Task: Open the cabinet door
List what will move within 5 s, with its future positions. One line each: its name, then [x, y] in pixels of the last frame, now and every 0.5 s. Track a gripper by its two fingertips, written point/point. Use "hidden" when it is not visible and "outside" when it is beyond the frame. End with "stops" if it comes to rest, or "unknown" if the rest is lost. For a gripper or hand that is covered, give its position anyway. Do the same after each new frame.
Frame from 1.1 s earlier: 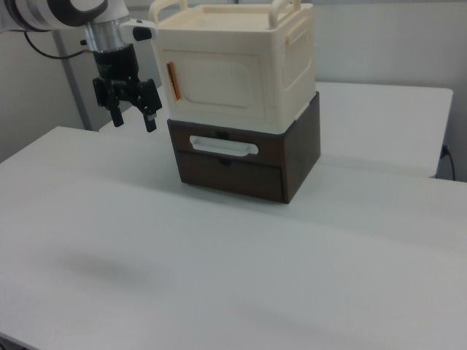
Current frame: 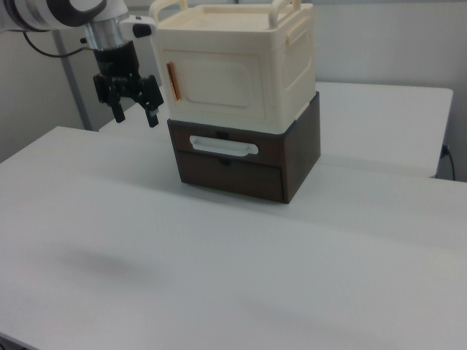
cream cabinet door with copper handle: [215, 84] [215, 84] [215, 84] [215, 84] [215, 84] [215, 84] [215, 84] [215, 84] [214, 87] [211, 92] [209, 97]
gripper: [154, 126]/[123, 122] [170, 101]/[139, 98] [179, 90]/[150, 86] [185, 75]/[157, 72] [186, 75]/[161, 74] [183, 68]/[162, 69] [181, 70]/[166, 71] [179, 77]/[165, 78] [175, 78]/[170, 79] [171, 100]/[163, 100] [166, 131]/[137, 129]

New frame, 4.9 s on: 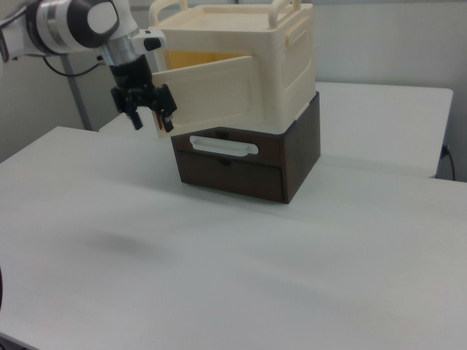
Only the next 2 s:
cream cabinet door with copper handle: [209, 96] [213, 101] [216, 106] [221, 111] [232, 113]
gripper: [169, 130]/[141, 129] [155, 104]/[121, 103] [156, 77]/[123, 78] [166, 89]/[132, 89] [189, 105]/[157, 103]

